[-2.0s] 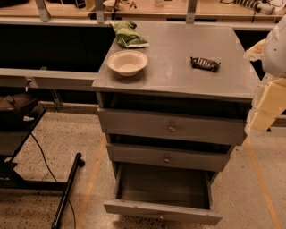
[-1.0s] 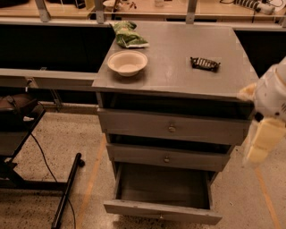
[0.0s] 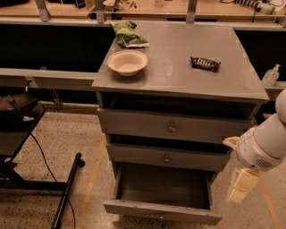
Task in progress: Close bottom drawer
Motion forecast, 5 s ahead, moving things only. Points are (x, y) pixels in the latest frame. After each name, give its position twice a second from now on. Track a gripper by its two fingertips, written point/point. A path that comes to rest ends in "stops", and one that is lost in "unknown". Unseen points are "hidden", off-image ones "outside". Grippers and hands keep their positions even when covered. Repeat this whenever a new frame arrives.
robot gripper: (223, 142)/(229, 204) (212, 163)/(216, 213) (201, 184)/(203, 223) (194, 196)/(193, 227) (194, 191)/(188, 227) (194, 187)/(184, 226) (195, 189)/(185, 226) (200, 190)/(188, 227) (198, 197)/(188, 223) (195, 205)/(189, 219) (194, 215)/(193, 217)

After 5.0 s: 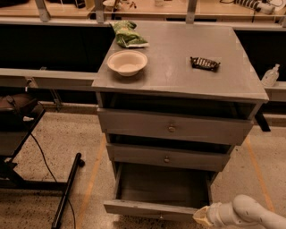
grey wooden drawer with knob: (163, 193) (163, 193) (163, 193) (163, 193) (163, 191) (163, 190) (163, 188) (163, 186) (163, 186) stops
robot gripper: (194, 215)/(193, 217) (195, 217)/(193, 220) (195, 219)/(193, 222) (195, 220)/(194, 224) (195, 219)/(194, 222) (194, 217)/(193, 221) (193, 214)/(191, 218) (189, 208)/(187, 212) (188, 208)/(186, 211) (186, 206)/(185, 209) (185, 203)/(184, 206)

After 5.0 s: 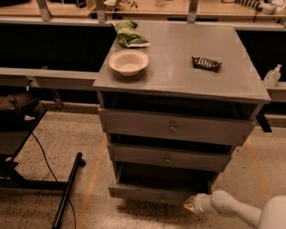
grey wooden drawer with knob: (163, 183) (163, 182) (163, 181) (163, 179) (163, 178) (163, 178) (163, 177) stops
robot gripper: (185, 203)/(184, 206) (183, 199)/(182, 202) (182, 197)/(181, 200) (179, 192)/(178, 195) (177, 190)/(176, 193) (177, 189)/(176, 193) (175, 187)/(174, 191) (174, 186)/(174, 189) (174, 185)/(173, 188) stops

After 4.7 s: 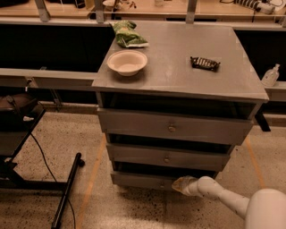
robot gripper: (173, 184)/(172, 187) (173, 184)/(172, 187) (173, 184)/(172, 187) (173, 184)/(172, 187) (173, 184)/(172, 187) (173, 184)/(172, 187) (173, 184)/(172, 187) (174, 184)/(173, 190) (176, 185)/(174, 202) (177, 186)/(175, 205) (178, 195)/(177, 199)

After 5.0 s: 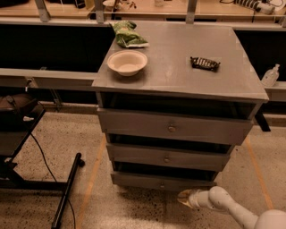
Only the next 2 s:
robot gripper: (178, 195)/(177, 199) (177, 193)/(176, 197) (176, 190)/(175, 193) (175, 186)/(174, 189) (175, 186)/(174, 189)

